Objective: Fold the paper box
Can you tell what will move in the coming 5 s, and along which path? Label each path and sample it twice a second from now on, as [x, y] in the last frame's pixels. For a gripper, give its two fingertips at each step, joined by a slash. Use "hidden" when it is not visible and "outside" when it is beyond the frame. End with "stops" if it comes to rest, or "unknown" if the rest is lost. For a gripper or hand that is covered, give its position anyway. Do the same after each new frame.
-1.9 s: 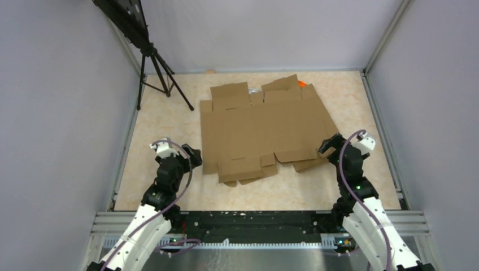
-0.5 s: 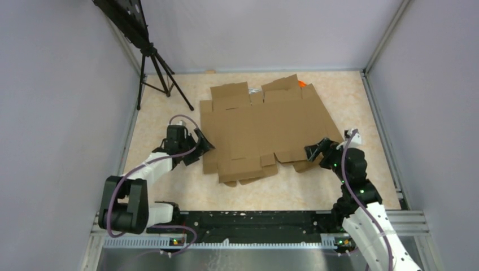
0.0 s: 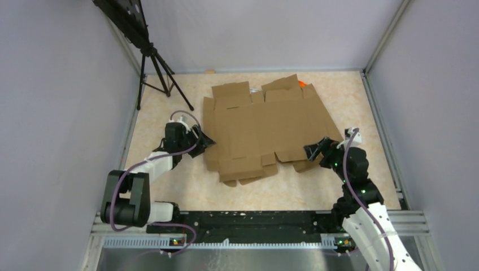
flat cardboard box blank: [260, 131] [262, 131] [258, 127] [248, 129] [247, 132] [249, 134] [251, 137] stops
flat cardboard box blank: [275, 129] [275, 129] [275, 129] [275, 129] [299, 122] [331, 115] [348, 113] stops
robot's left gripper: [207, 148]/[215, 142] [214, 145]/[217, 143] [208, 136]/[208, 136] [193, 140]/[193, 140] [189, 151]/[189, 151] [195, 153]/[195, 153] [197, 154]/[197, 154] [199, 155]/[199, 155] stops
robot's right gripper: [305, 146]/[322, 151] [307, 144]/[323, 150] [319, 153]/[335, 165] [318, 164]/[325, 173] [339, 139]/[339, 139] [392, 96]/[392, 96] [394, 37]/[415, 53] [357, 94]/[374, 110] [316, 127]/[330, 138] [305, 134]/[318, 143] [306, 133]/[310, 136]

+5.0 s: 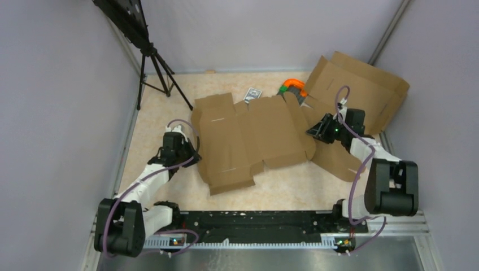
flat cardboard box blank: [251, 138] [251, 139] [249, 138] [258, 136] [282, 150] [280, 150] stops
robot's left gripper: [201, 158]/[201, 158] [203, 158]/[203, 158] [199, 156]/[199, 156] [210, 157]/[210, 157] [222, 162]/[222, 162] stops
robot's right gripper: [306, 132]/[310, 135] [298, 138]/[307, 140] [305, 140]/[306, 140] [319, 122]/[321, 122] [290, 133]/[304, 131] [238, 182]/[247, 171] [220, 191]/[228, 177] [224, 185]/[229, 177] [227, 180]/[233, 172] [228, 177]/[236, 168] [229, 177]/[237, 169]

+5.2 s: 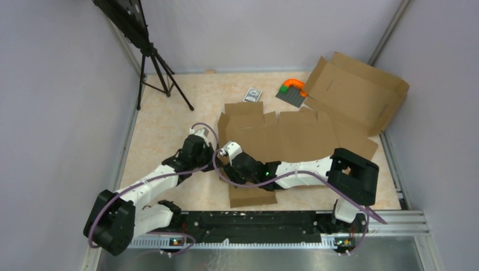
flat cardboard box blank: [278, 152] [278, 152] [279, 152] [282, 150] [283, 151] [283, 152] [284, 152] stops
robot's left gripper: [223, 164]/[223, 164] [222, 162]/[222, 162] [224, 162]/[224, 162] [218, 162]/[229, 161] [207, 139]/[217, 135] [224, 112]/[233, 109] [228, 113]/[236, 112] [235, 118]/[239, 118] [239, 121]/[241, 121] [241, 120]/[243, 120] [231, 113]/[240, 113]
robot's right gripper: [229, 176]/[238, 168] [229, 177]/[238, 168] [235, 180]/[237, 179] [238, 180]/[238, 179] [238, 183]/[239, 182] [239, 184]/[240, 183] [240, 185]/[241, 184] [243, 182]/[243, 182] stops

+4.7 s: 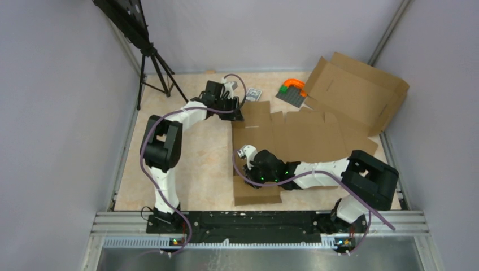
flat cardboard box blank: [287, 151] [288, 151] [286, 152] [285, 152] [286, 152] [287, 152] [289, 152] [291, 150] [291, 145] [292, 143] [290, 139]
robot's left gripper: [237, 119]/[243, 119] [228, 115]/[237, 114] [224, 145]/[233, 144] [217, 146]/[228, 143] [223, 152]/[231, 150] [231, 150]/[231, 149] [234, 150]/[235, 149] [235, 148]/[236, 148] [238, 149]/[239, 148] stops
robot's right gripper: [245, 181]/[246, 180] [245, 184]/[247, 182] [247, 183]/[250, 179] [251, 173]/[257, 168] [281, 156]/[300, 154] [288, 175]/[304, 181] [287, 191]/[301, 200] [290, 181]/[295, 185] [289, 176]/[291, 177] [285, 166]/[290, 171] [289, 158]/[296, 164]

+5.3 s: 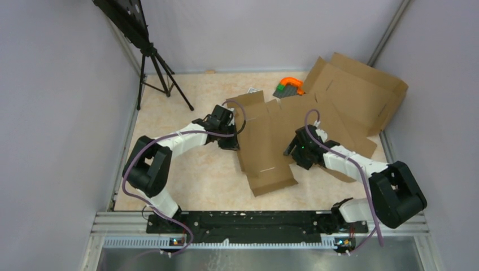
flat cardboard box blank: [288, 136] [289, 136] [290, 135] [283, 155] [276, 160] [275, 160] [275, 161] [273, 161] [271, 161] [269, 160] [264, 157]
flat cardboard box blank: [349, 115] [349, 115] [349, 115] [341, 122] [336, 126] stops
robot's left gripper: [238, 149]/[239, 149] [239, 148]/[240, 148] [240, 146]/[242, 145] [227, 149]/[227, 149] [219, 150]/[219, 150] [219, 150]/[219, 150] [220, 150]/[220, 150] [220, 151]/[220, 151] [220, 151]/[220, 151] [213, 153]/[213, 153] [207, 154]/[207, 154]
robot's right gripper: [286, 154]/[298, 162] [283, 139]/[298, 148] [282, 124]/[297, 128] [283, 120]/[298, 122] [275, 126]/[288, 127] [272, 122]/[284, 122] [267, 126]/[276, 126] [266, 135]/[275, 135] [268, 134]/[278, 135] [289, 122]/[306, 125] [312, 148]/[333, 157]

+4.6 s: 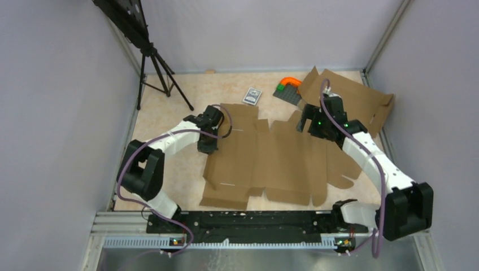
flat cardboard box blank: [265, 158] [263, 156] [262, 155] [259, 155] [259, 154] [262, 152] [266, 151] [270, 151] [275, 157] [279, 160] [282, 160]
robot's left gripper: [210, 153]/[210, 153] [207, 154]/[207, 154] [207, 153]/[207, 153] [207, 153]/[207, 153] [210, 152]/[210, 152] [215, 152]/[215, 152] [219, 152]/[219, 152] [222, 152]/[222, 152] [224, 153]/[224, 153] [225, 154]/[225, 154] [227, 155]/[227, 155]
robot's right gripper: [299, 127]/[319, 133] [313, 151]/[333, 160] [310, 154]/[326, 164] [303, 150]/[313, 159] [295, 151]/[305, 158] [295, 150]/[312, 155] [294, 151]/[314, 153] [294, 148]/[315, 142] [280, 144]/[301, 141] [272, 148]/[289, 151] [280, 141]/[298, 145]

